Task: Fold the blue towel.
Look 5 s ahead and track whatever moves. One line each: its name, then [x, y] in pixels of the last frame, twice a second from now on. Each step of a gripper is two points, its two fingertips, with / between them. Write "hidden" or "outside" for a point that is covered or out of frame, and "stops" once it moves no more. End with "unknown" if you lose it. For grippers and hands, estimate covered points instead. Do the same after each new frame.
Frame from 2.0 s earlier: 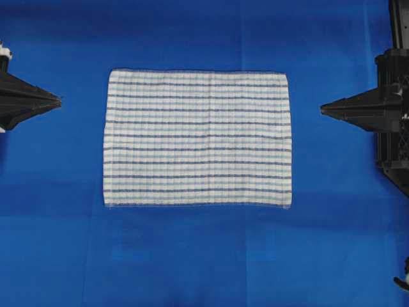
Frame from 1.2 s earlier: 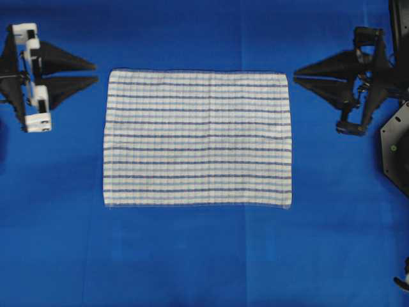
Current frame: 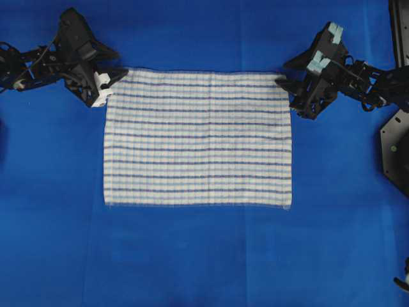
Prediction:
blue-striped white towel: [197, 138] [197, 137] [198, 135] [199, 142] [199, 164] [198, 169] [198, 169] [198, 169] [199, 170] [199, 167] [199, 165]
robot's left gripper: [117, 57]/[127, 74] [126, 69]/[128, 73] [123, 68]/[125, 72] [124, 91]/[125, 94] [117, 150]/[117, 155] [116, 175]/[116, 179] [114, 170]/[112, 185] [116, 151]/[116, 178] [122, 131]/[122, 158] [119, 124]/[121, 144] [120, 132]/[121, 135]
robot's right gripper: [276, 83]/[289, 65] [280, 77]/[281, 75] [281, 69]/[282, 67] [281, 89]/[282, 87] [292, 139]/[292, 136] [292, 159]/[292, 157] [288, 164]/[288, 158] [285, 180]/[289, 147] [281, 152]/[292, 122] [278, 146]/[287, 124] [282, 135]/[282, 133]

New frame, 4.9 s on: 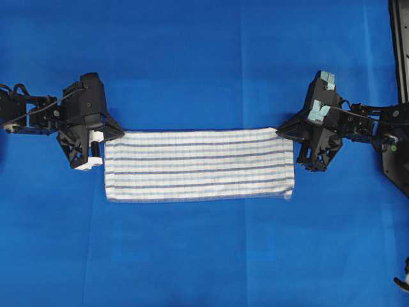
blue-striped white towel: [199, 165] [201, 163] [206, 154] [208, 145] [213, 134] [223, 120] [239, 111] [256, 111] [240, 120] [231, 122] [224, 124]
robot's left gripper: [121, 132]/[121, 135] [119, 133]/[120, 136] [123, 143]/[123, 147] [129, 153]/[129, 157] [162, 180]/[161, 184] [210, 194]/[210, 198] [247, 202]/[247, 206] [267, 206]/[267, 210] [242, 201]/[242, 205] [226, 202]/[227, 206] [218, 202]/[219, 207]
robot's right gripper: [282, 135]/[282, 133] [283, 135]/[283, 133] [293, 132]/[294, 130] [288, 125]/[289, 123] [263, 73]/[264, 72] [236, 34]/[237, 33] [241, 21]/[242, 20] [257, 21]/[257, 20] [233, 22]/[234, 20] [205, 25]/[205, 23] [203, 30]/[205, 27]

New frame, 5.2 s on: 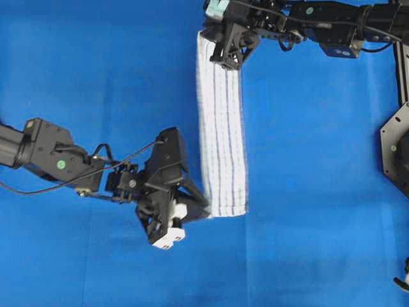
blue-striped white towel: [221, 125] [209, 126] [209, 127] [209, 127] [209, 127] [209, 127] [209, 127] [209, 126] [210, 124] [210, 134] [210, 153]
robot's left gripper: [208, 205]/[210, 217] [172, 187]/[174, 210] [163, 114]/[169, 136] [155, 73]/[164, 93] [156, 69]/[164, 89] [170, 37]/[182, 58] [179, 32]/[194, 53] [185, 42]/[189, 47] [187, 41]/[190, 45] [185, 49]/[187, 53] [191, 124]/[192, 129]
robot's right gripper: [199, 35]/[208, 18] [201, 42]/[216, 11] [235, 54]/[252, 24] [257, 89]/[271, 58] [254, 79]/[269, 49] [240, 51]/[259, 25] [230, 53]/[248, 30] [236, 46]/[240, 41] [235, 44]/[236, 42] [237, 57]/[239, 54] [241, 112]/[243, 109]

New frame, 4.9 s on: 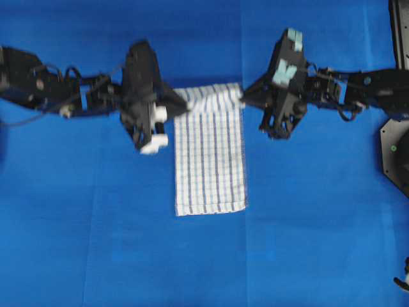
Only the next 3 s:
blue-striped white towel: [210, 150] [209, 164] [209, 166] stops
robot's left gripper: [191, 108]/[192, 113] [188, 173]/[188, 178] [190, 191]/[189, 196] [189, 194]/[188, 199] [185, 179]/[182, 213] [166, 169]/[162, 200] [107, 135]/[101, 168]
robot's right gripper: [242, 100]/[243, 97] [241, 150]/[242, 147] [243, 171]/[243, 168] [243, 176]/[243, 172] [238, 196]/[243, 162] [252, 193]/[251, 153] [307, 160]/[305, 117]

